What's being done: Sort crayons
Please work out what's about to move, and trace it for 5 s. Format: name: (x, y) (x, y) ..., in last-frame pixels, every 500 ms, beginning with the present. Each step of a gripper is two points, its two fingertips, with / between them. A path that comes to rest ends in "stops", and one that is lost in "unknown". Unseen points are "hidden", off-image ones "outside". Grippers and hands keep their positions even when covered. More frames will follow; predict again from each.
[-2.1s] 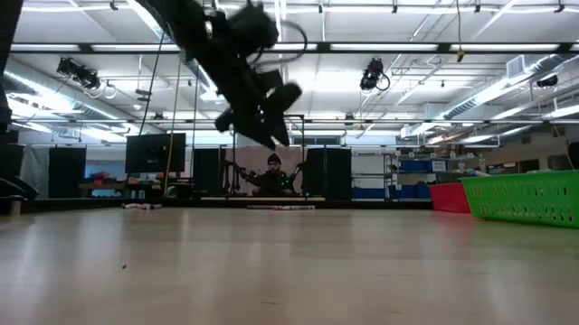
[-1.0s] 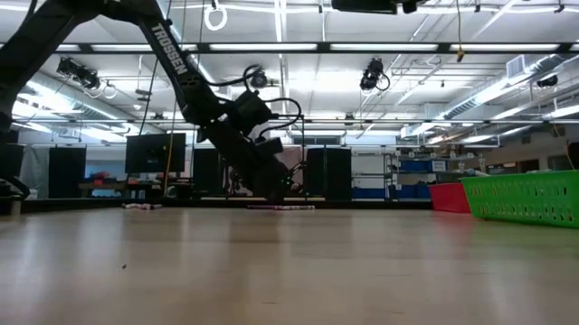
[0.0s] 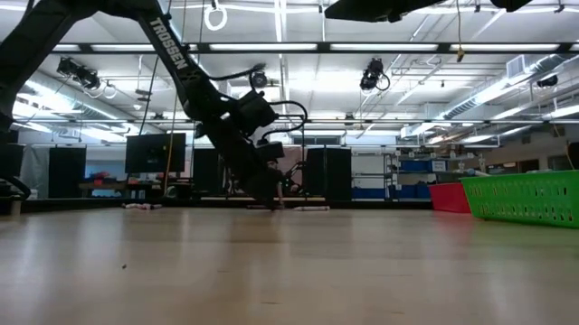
red crayon: (282, 208) (287, 210) (287, 210) (287, 210) (284, 209) (278, 210) (270, 211) (265, 211) (258, 208) (279, 119) (289, 62)
gray crayon: (312, 209) (327, 209) (339, 210) (348, 211) stops
robot's left gripper: (274, 209)/(274, 209) (276, 201)/(277, 202) (290, 190)/(288, 195) (301, 191)/(297, 194) (294, 211)/(286, 214) (282, 213)/(278, 215) (256, 216)/(254, 216) (251, 231)/(249, 233) (253, 221)/(253, 221) (282, 111)/(283, 110) (289, 52)/(289, 51)
robot's right gripper: (325, 13)/(332, 13) (326, 25)/(332, 24) (324, 28)/(331, 27) (323, 27)/(329, 26) (323, 28)/(329, 28) (323, 30)/(329, 29) (323, 31)/(329, 30) (331, 29)/(337, 26) (331, 8)/(338, 7) (321, 12)/(327, 15) (280, 6)/(284, 25)

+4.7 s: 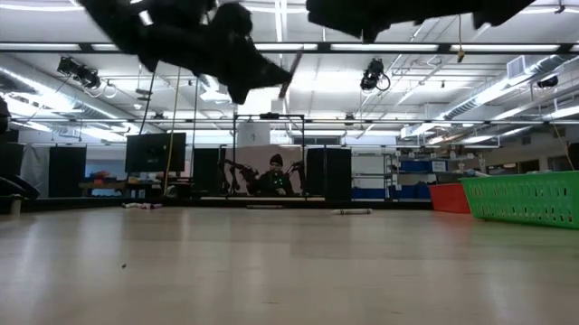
red crayon: (290, 75) (287, 54) (287, 37) (287, 33) (354, 57) (530, 166) hidden hidden hidden hidden hidden
robot's left gripper: (292, 79)/(292, 78) (289, 55)/(289, 54) (289, 46)/(289, 44) (289, 40)/(289, 38) (252, 81)/(247, 68) (247, 87)/(244, 75) (248, 86)/(245, 73) (251, 78)/(249, 63) (237, 84)/(234, 68) stops
robot's right gripper: (307, 4)/(309, 15) outside (278, 22)/(287, 38) (272, 24)/(273, 27) (333, 61)/(334, 63) (503, 174)/(506, 175) (546, 205)/(556, 205) (356, 64)/(357, 69) (355, 177)/(350, 174) (368, 216)/(360, 211) (369, 217)/(366, 216)

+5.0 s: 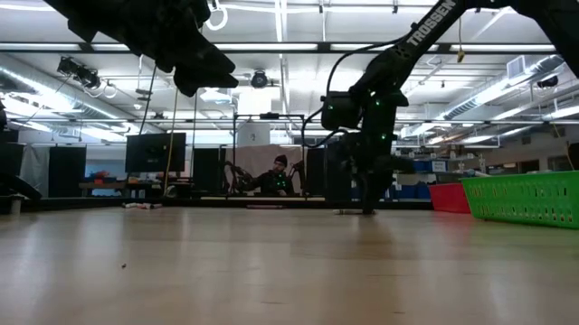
gray crayon: (355, 211) (358, 211) (343, 212) (299, 215) hidden hidden hidden (293, 215) (258, 217) (238, 219) (230, 220)
robot's left gripper: (238, 83)/(234, 67) (239, 81)/(236, 65) (253, 82)/(258, 73) (251, 95)/(252, 84) (184, 195)/(200, 189) (144, 215)/(167, 213) (189, 200)/(209, 194) (197, 209)/(219, 199) (225, 213)/(237, 206) (235, 206)/(225, 208) (234, 250)/(224, 253)
robot's right gripper: (369, 217)/(366, 216) (373, 217)/(371, 215) (362, 211)/(362, 211) (328, 103)/(328, 104) (301, 113)/(301, 113) (299, 148)/(299, 148) (309, 170)/(309, 170) (299, 215)/(299, 215) (298, 211)/(298, 211) (300, 191)/(300, 191) (302, 192)/(302, 192)

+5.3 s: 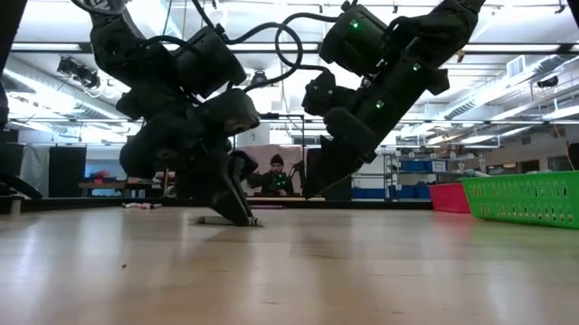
gray crayon: (226, 221) (152, 160) hidden hidden hidden hidden hidden hidden hidden hidden hidden
robot's left gripper: (236, 248)/(234, 249) (161, 163)/(160, 162) outside outside outside outside (18, 97)/(37, 103) (169, 154)/(184, 155) (154, 180)/(168, 180) (152, 202)/(167, 202) (155, 202)/(170, 202)
robot's right gripper: (304, 194)/(304, 194) (312, 182)/(312, 182) (309, 181)/(309, 181) (305, 174)/(305, 174) (305, 172)/(305, 172) (305, 172)/(305, 172) (294, 152)/(294, 152) (291, 147)/(291, 147) (293, 150)/(293, 151) (289, 145)/(289, 145) (289, 144)/(289, 144)

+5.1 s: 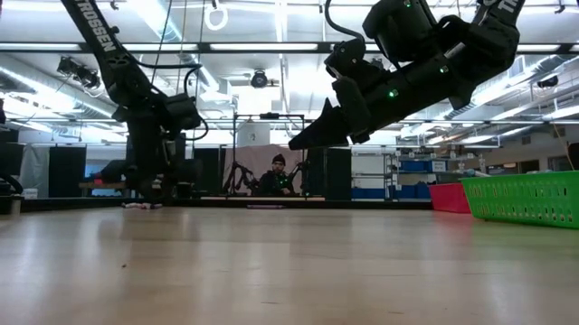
dark crayon with pale wrapper: (154, 207) (159, 207) (218, 120) (278, 32) hidden hidden hidden hidden hidden (373, 51) (412, 120)
robot's left gripper: (156, 205)/(171, 205) (162, 211)/(172, 211) (189, 205)/(192, 205) (280, 45)/(280, 43) outside outside outside outside outside outside outside
robot's right gripper: (289, 144)/(289, 144) (289, 144)/(289, 144) (289, 143)/(290, 143) (287, 75)/(287, 75) outside outside outside outside outside (321, 9)/(322, 10) (412, 130)/(414, 129)

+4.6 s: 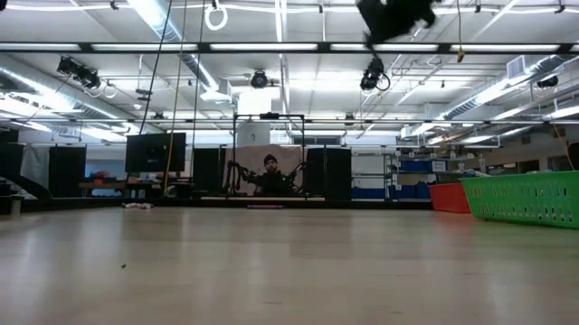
dark crayon with pale wrapper: (373, 51) (422, 138) (446, 178) hidden hidden hidden hidden hidden hidden hidden hidden
pink crayon: (265, 207) (265, 207) (265, 207) (265, 207) (265, 207) (265, 207) (265, 207) (265, 207) (267, 181) (280, 73) hidden
robot's left gripper: outside outside outside (208, 16)/outside (253, 132)/(260, 126) (256, 183)/(265, 182) (259, 204)/(265, 207) (256, 210)/(259, 212) (248, 211)/(249, 211) (283, 74)/(284, 73) outside
robot's right gripper: (358, 41)/(359, 41) (419, 142)/(421, 141) (447, 185)/(449, 184) (439, 178)/(449, 173) (351, 67)/(360, 73) (348, 46)/(356, 52) (348, 42)/(357, 47) (348, 40)/(357, 45) (348, 36)/(356, 41) (341, 2)/(343, 10) outside/(303, 2)

